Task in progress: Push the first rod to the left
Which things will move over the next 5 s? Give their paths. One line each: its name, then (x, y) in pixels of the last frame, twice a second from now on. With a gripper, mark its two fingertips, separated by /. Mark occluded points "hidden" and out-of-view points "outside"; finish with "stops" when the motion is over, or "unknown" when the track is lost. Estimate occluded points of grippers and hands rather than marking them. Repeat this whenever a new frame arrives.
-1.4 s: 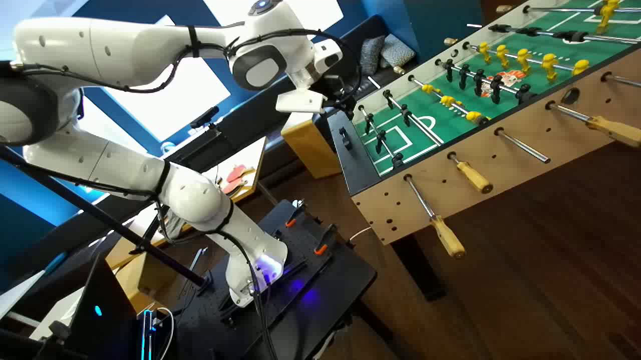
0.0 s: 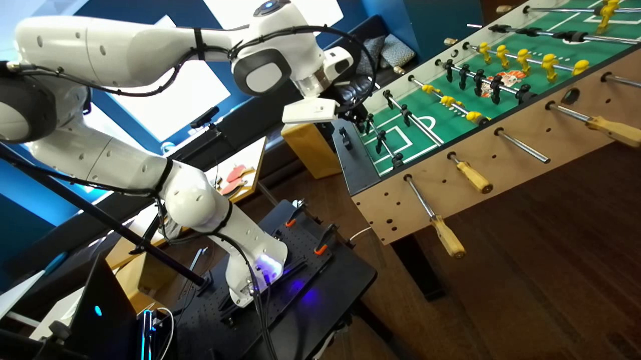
gripper: (362, 128)/(334, 130) (384, 156)/(351, 162) (421, 182)/(384, 190) (430, 186)/(391, 193) (451, 195)/(412, 211) (450, 228)/(413, 245) (457, 234)/(421, 252) (454, 231)/(420, 249) (457, 233)/(425, 250) (462, 237)/(430, 254) (462, 243)/(439, 255)

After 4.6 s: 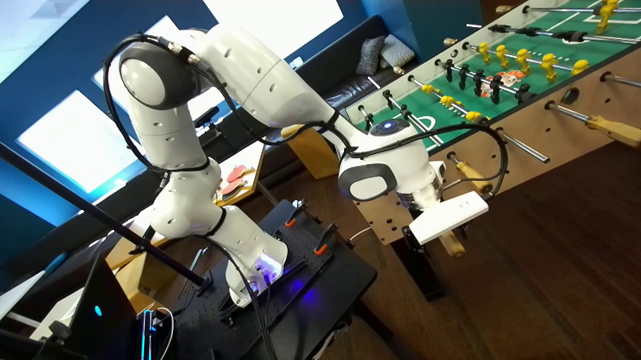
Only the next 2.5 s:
foosball rod with wooden handle: (410, 181) (410, 181) (409, 180) (402, 169) (395, 159) (391, 153)
gripper: (463, 237)/(430, 255) (462, 243)/(443, 254) (462, 243)/(447, 251) (452, 229)/(439, 237) (434, 204)/(423, 211) (433, 200)/(421, 208)

